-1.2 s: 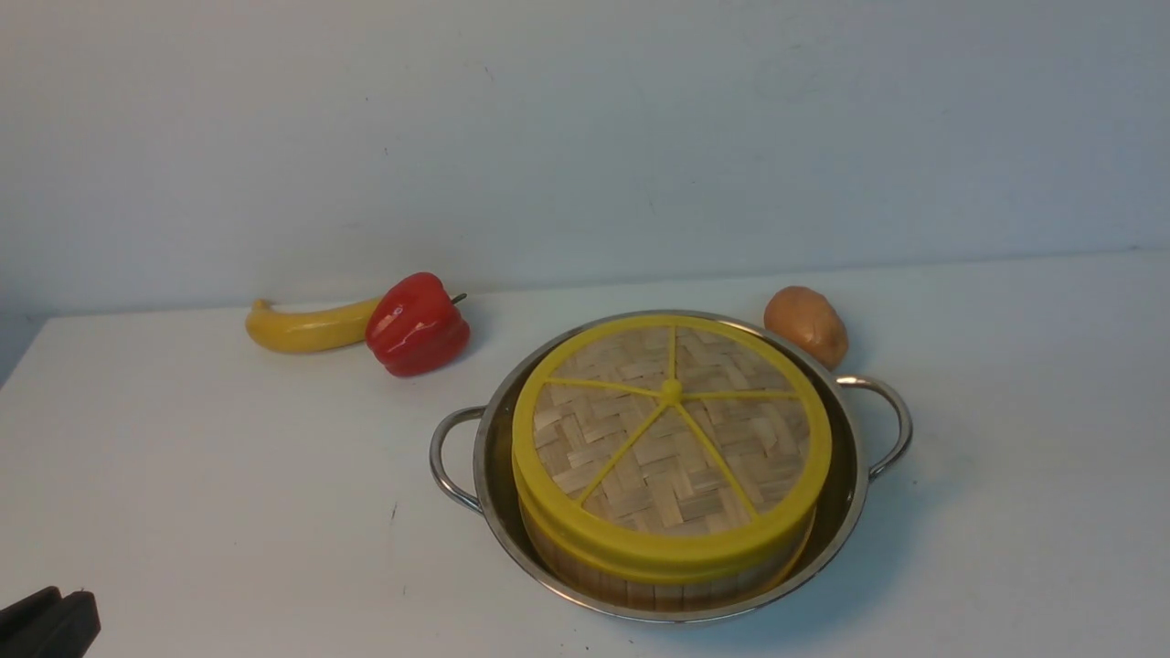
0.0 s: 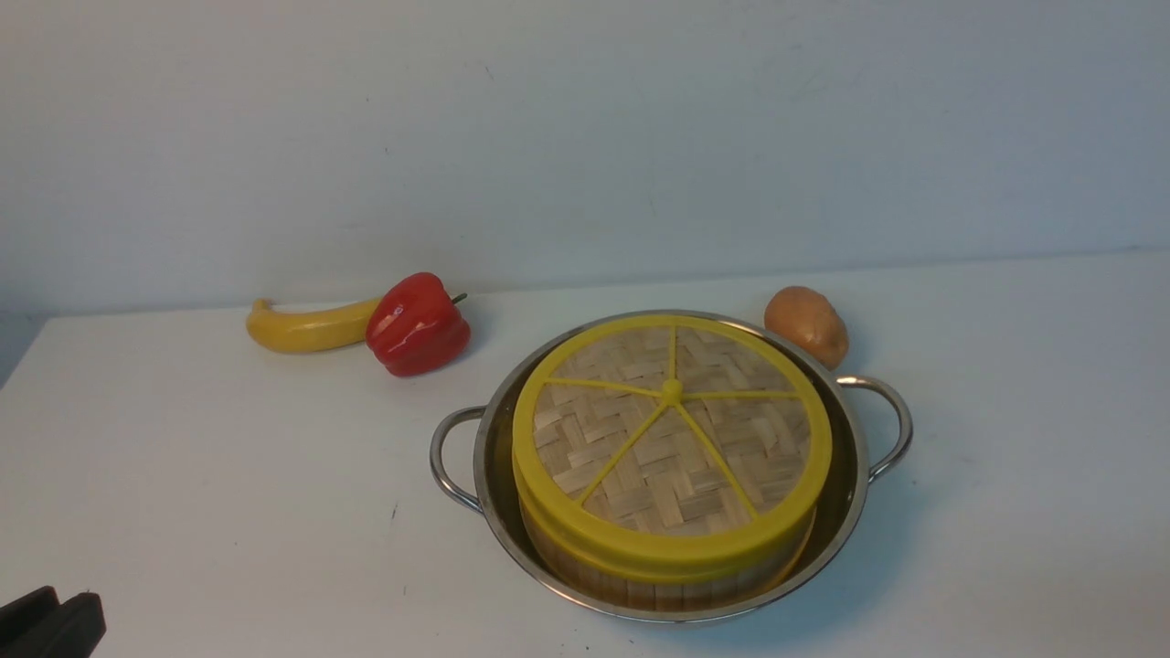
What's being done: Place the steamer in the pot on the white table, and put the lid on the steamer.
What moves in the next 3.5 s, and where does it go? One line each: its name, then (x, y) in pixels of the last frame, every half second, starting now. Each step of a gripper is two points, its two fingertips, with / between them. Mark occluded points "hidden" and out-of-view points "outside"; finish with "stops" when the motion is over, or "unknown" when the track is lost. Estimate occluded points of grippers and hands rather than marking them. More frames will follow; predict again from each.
robot's left gripper: (64, 595)/(96, 601) (9, 608)/(50, 615) outside outside outside stops

